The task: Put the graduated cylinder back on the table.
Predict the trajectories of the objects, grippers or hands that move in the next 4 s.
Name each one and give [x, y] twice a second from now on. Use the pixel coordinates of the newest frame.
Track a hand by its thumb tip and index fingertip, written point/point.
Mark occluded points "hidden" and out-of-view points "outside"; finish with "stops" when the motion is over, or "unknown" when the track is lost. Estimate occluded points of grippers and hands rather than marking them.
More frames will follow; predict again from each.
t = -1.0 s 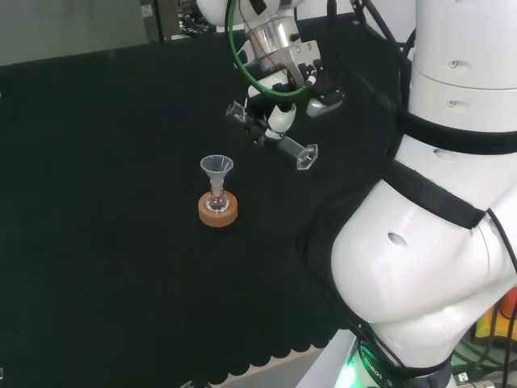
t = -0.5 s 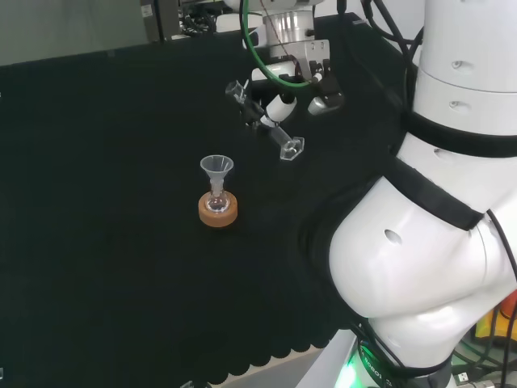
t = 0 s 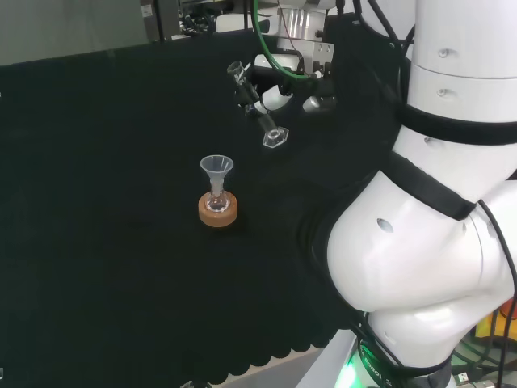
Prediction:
clear graduated cylinder: [255, 103] [247, 96] [243, 96] [241, 97] [241, 100] stops
five-fingered robot hand: [250, 111]/[240, 92] [242, 103]/[234, 85] [238, 102]/[231, 85] [235, 103]/[229, 86] [235, 106]/[230, 89] [236, 109]/[231, 92] [237, 109]/[228, 94] [238, 99]/[226, 80] [238, 81]/[227, 56]

